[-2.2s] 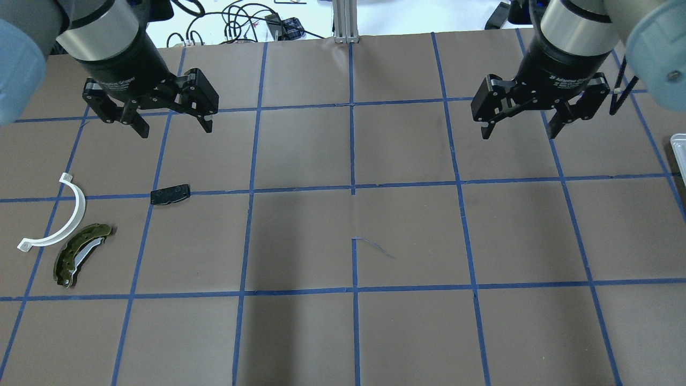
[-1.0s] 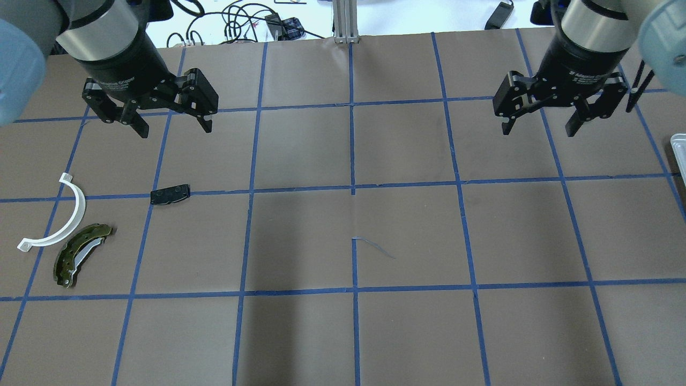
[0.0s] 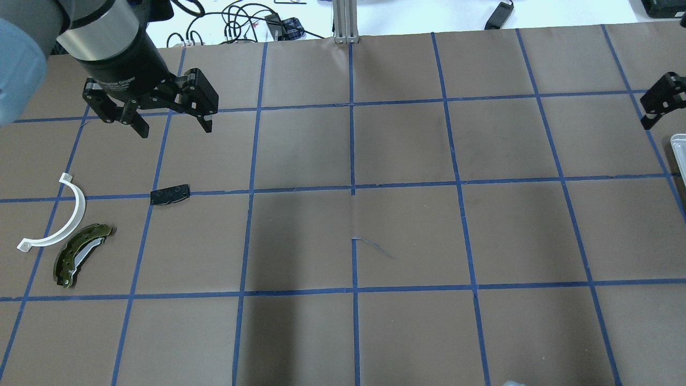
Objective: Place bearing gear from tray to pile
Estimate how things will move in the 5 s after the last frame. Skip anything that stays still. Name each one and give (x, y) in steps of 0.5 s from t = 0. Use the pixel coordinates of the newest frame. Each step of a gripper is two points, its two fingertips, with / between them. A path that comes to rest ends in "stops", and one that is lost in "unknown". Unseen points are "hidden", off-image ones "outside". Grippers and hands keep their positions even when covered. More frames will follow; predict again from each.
robot's right gripper: (647, 125)/outside outside outside outside outside outside outside outside outside outside (680, 164)/outside

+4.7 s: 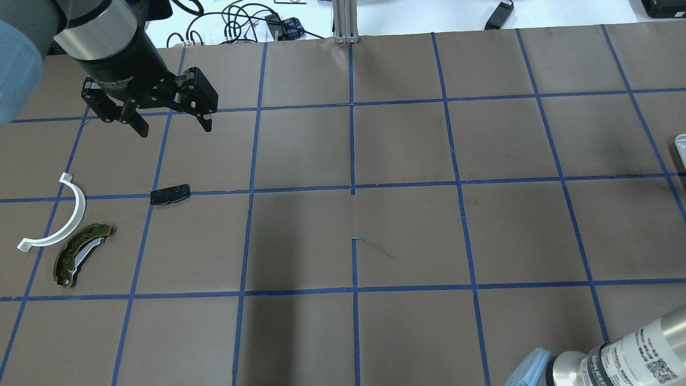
small black bearing gear: hidden (648, 155) (541, 144) (452, 167) (374, 187) (363, 197) (352, 207) (342, 216) (342, 216) hidden hidden
robot's left gripper: (150, 132)/(208, 127) (150, 132)/(208, 127) (150, 133)/(208, 127) (150, 133)/(208, 128) (150, 132)/(208, 127) (150, 133)/(208, 128) (158, 144)/(214, 139) (201, 184)/(250, 180) (258, 214)/(301, 209) (302, 220)/(342, 217) (315, 221)/(353, 220)
robot's right gripper: outside (653, 153)/(665, 154) (539, 143)/(550, 144) (432, 158)/(442, 162) (365, 190)/(374, 194) (343, 211)/(353, 214) (335, 202)/(364, 210) (391, 165)/(430, 173) (491, 138)/(533, 140) (602, 135)/(645, 131) outside

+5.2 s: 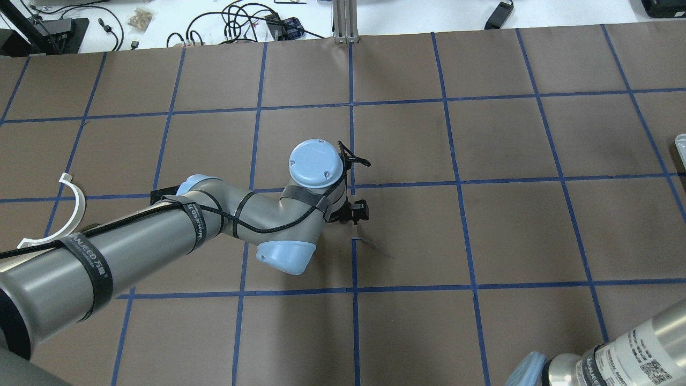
small black bearing gear: hidden (342, 216) (342, 216) (342, 215) (337, 210) (324, 203) (229, 195) (184, 209) (153, 218) (150, 220) (153, 224)
small black bearing gear: hidden hidden hidden hidden hidden hidden hidden (633, 129) (531, 144) (476, 157) (386, 188)
robot's left gripper: (317, 221)/(355, 220) (320, 217)/(357, 216) (325, 215)/(356, 214) (332, 213)/(351, 212) (334, 208)/(344, 208) (294, 190)/(304, 190) (226, 191)/(236, 192) (181, 209)/(191, 210) (149, 216)/(159, 217) (144, 217)/(157, 218) (144, 203)/(184, 204)
robot's right gripper: outside outside outside outside outside outside outside (641, 129)/(653, 129) (525, 146)/(537, 148) (420, 172)/(430, 176) (360, 205)/(370, 209)

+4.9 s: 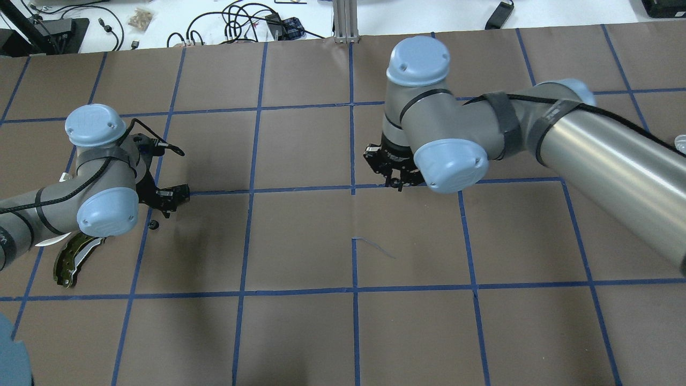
small black bearing gear: (393, 183) (338, 221) (331, 225) stops
robot's left gripper: (140, 206)/(180, 208) (170, 169)/(214, 169) (192, 136)/(240, 134) (172, 122)/(227, 120) (171, 128)/(227, 125) (190, 144)/(241, 140) (264, 187)/(307, 181) (300, 214)/(339, 207) (308, 228)/(346, 224) stops
robot's right gripper: (366, 201)/(376, 205) (332, 222)/(341, 226) (327, 218)/(348, 225) (349, 186)/(389, 192) (415, 155)/(459, 156) (460, 139)/(510, 139) (476, 124)/(530, 123) (482, 122)/(538, 119) stops

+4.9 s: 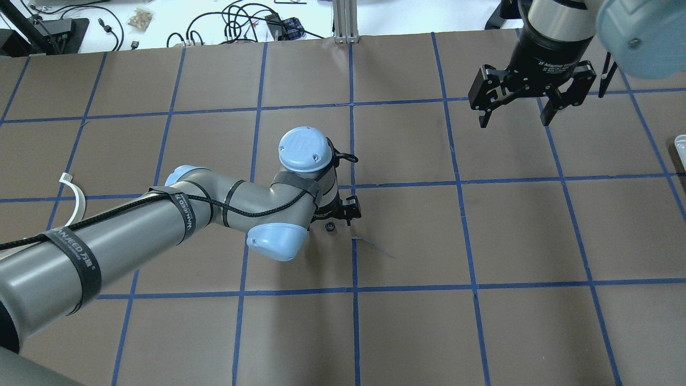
small black bearing gear: (330, 226) (330, 226) (326, 225) (286, 218) (236, 214) (164, 216) (137, 213) (137, 216) (146, 221) stops
robot's left gripper: (311, 227)/(347, 222) (321, 228)/(338, 225) (324, 222)/(334, 221) (289, 209)/(299, 207) (217, 218)/(227, 217) (163, 217)/(173, 217) (134, 213)/(143, 215) (129, 214)/(145, 216) (113, 209)/(149, 214) (119, 185)/(159, 190) (151, 148)/(200, 151)

